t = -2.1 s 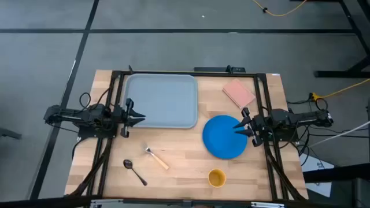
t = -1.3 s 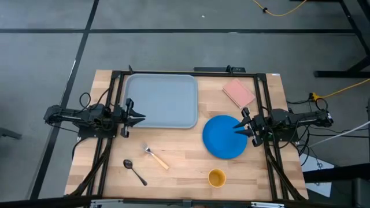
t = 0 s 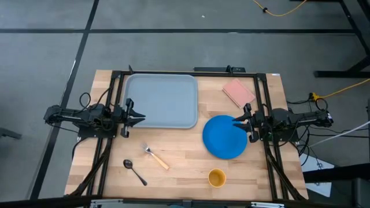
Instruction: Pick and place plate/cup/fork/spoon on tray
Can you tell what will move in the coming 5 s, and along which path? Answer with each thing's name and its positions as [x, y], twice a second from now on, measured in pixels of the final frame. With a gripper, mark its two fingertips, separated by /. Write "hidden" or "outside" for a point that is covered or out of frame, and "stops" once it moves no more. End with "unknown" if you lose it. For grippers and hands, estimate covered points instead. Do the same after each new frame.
robot's left gripper: [145, 117]/[145, 119] [145, 116]/[145, 118] [138, 111]/[138, 114] [135, 127]/[134, 129] [138, 120]/[137, 122] [139, 116]/[138, 118] stops
robot's right gripper: [233, 124]/[232, 120] [263, 127]/[261, 123] [254, 144]/[251, 139] [230, 114]/[232, 110] [253, 103]/[257, 102] [244, 94]/[247, 93] [235, 101]/[238, 99] [223, 107]/[224, 106] [222, 114]/[223, 112] stops

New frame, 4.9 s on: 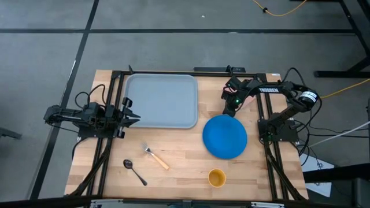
blue plate: [225, 137] [224, 137] [223, 138] [223, 138] [223, 138] [221, 137] [209, 128] [191, 115] [160, 95] [151, 96] [151, 101]
robot's right gripper: [223, 114]/[224, 112] [225, 115]/[225, 113] [226, 115]/[226, 113] [223, 115]/[224, 113] [225, 118]/[226, 116] [226, 124]/[227, 122] [219, 118]/[220, 118] [198, 93]/[198, 93] [173, 80]/[173, 80] [162, 81]/[162, 81] [162, 86]/[162, 86]

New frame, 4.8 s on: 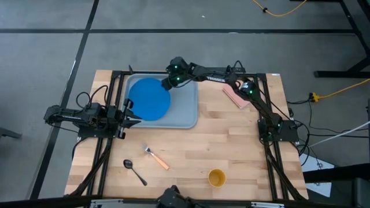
robot's right gripper: [162, 85]/[162, 85] [162, 86]/[163, 86] [162, 82]/[162, 82] [161, 80]/[161, 80] [172, 81]/[172, 80] [192, 97]/[192, 96] [178, 106]/[178, 105] [176, 110]/[177, 109] [174, 113]/[174, 112] stops

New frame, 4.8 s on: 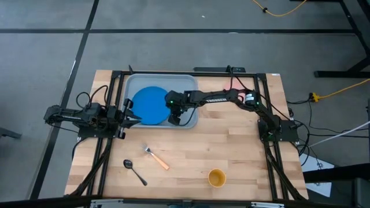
robot's right gripper: [172, 113]/[172, 112] [171, 113]/[171, 112] [169, 109]/[169, 109] [200, 104]/[200, 103] [219, 116]/[220, 115] [216, 142]/[217, 141] [213, 167]/[214, 165] [199, 169]/[199, 167] [203, 170]/[203, 169] [212, 171]/[213, 169] [219, 171]/[221, 168]

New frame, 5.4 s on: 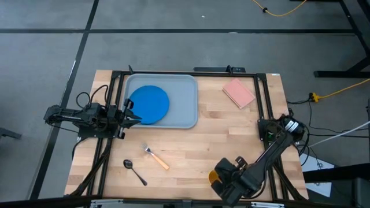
yellow cup: [217, 178] [215, 177] [199, 133] [179, 84] [180, 75] [181, 80] [180, 83] [179, 84] [179, 84] hidden hidden
robot's right gripper: [221, 173]/[223, 171] [219, 173]/[220, 171] [204, 131]/[204, 131] [181, 76]/[181, 76] [181, 72]/[181, 72] [184, 77]/[184, 77] [183, 79]/[184, 79] [182, 78]/[183, 78] [182, 75]/[183, 74] [169, 99]/[170, 98] [194, 142]/[194, 140]

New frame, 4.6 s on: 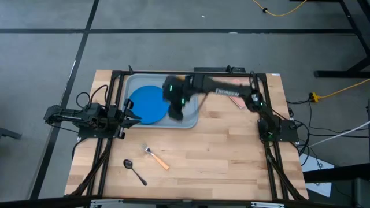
fork with wooden handle: [156, 157] [156, 157] [156, 157] [156, 157] [156, 157] [156, 157] [156, 157] [156, 157] [156, 157] [160, 154] [162, 153]
robot's left gripper: [141, 119]/[141, 121] [141, 119]/[141, 121] [141, 118]/[140, 120] [141, 115]/[140, 116] [149, 133]/[148, 135] [152, 147]/[151, 149] [157, 151]/[157, 153] [140, 155]/[141, 156] [143, 152]/[143, 152] [154, 145]/[154, 145] [144, 160]/[144, 160]
robot's right gripper: [169, 113]/[169, 112] [196, 145]/[195, 143] [213, 128]/[213, 126] [211, 136]/[212, 135] [210, 140]/[210, 139] stops

